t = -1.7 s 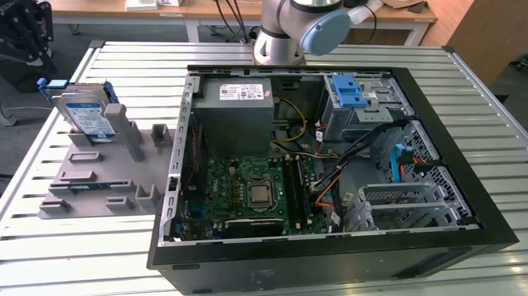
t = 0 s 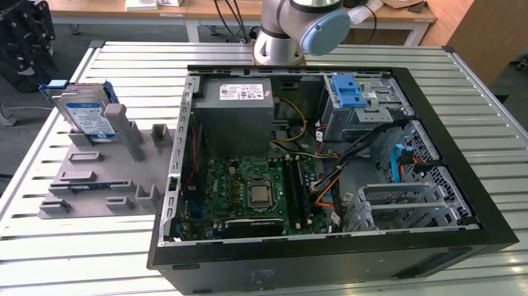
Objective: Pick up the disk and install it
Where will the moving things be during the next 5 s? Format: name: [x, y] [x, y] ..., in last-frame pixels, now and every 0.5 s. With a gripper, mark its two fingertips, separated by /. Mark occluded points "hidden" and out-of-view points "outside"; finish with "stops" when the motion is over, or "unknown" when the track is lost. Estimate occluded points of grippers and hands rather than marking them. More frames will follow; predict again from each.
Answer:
black robot gripper: [44, 86]/[57, 69] [45, 86]/[58, 70] [46, 87]/[60, 70] [47, 89]/[61, 72] [48, 91]/[62, 75] [49, 93]/[63, 77] [51, 95]/[65, 78] [53, 97]/[66, 80] [55, 98]/[67, 82] [57, 100]/[69, 84] [59, 102]/[71, 86]

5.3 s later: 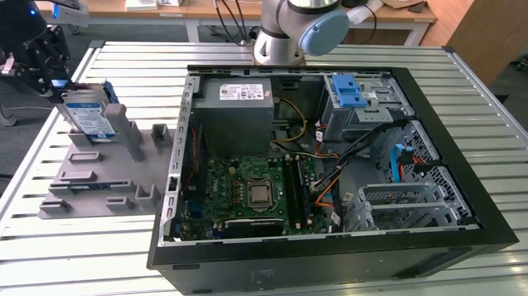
black robot gripper: [61, 104]/[73, 87] [62, 105]/[73, 88] [63, 106]/[74, 89] [64, 107]/[75, 90] [65, 107]/[74, 92] [66, 107]/[74, 93] [66, 107]/[73, 94] stops

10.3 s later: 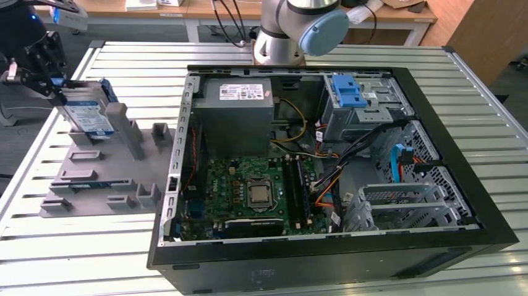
black robot gripper: [64, 105]/[68, 96] [64, 104]/[68, 95] [63, 103]/[67, 94] [63, 102]/[67, 93] [62, 101]/[66, 92] [61, 100]/[65, 91] [60, 99]/[64, 90] [60, 98]/[64, 89] stops

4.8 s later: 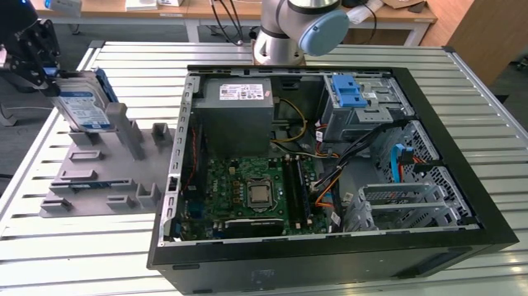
hard disk in blue caddy: [82, 99] [82, 98] [81, 97] [81, 96] [80, 95] [80, 94] [79, 93] [79, 92] stops
black robot gripper: [58, 95]/[62, 86] [57, 94]/[61, 85] [57, 93]/[61, 84] [56, 92]/[60, 83] [55, 91]/[59, 82] [54, 90]/[58, 81] [53, 88]/[57, 79] [52, 87]/[56, 78] [51, 86]/[55, 77] stops

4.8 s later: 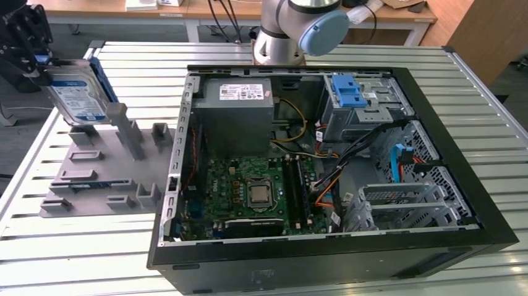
hard disk in blue caddy: [78, 89] [77, 88] [76, 87] [76, 86] [75, 85] [75, 84] [74, 82] [74, 81] [74, 80] stops
black robot gripper: [50, 84]/[54, 75] [48, 83]/[53, 74] [47, 82]/[52, 73] [47, 80]/[51, 71] [46, 79]/[50, 70] [45, 78]/[49, 69] [44, 76]/[48, 67] [42, 75]/[47, 66] [41, 73]/[46, 64] [40, 72]/[44, 62] [39, 70]/[43, 61]

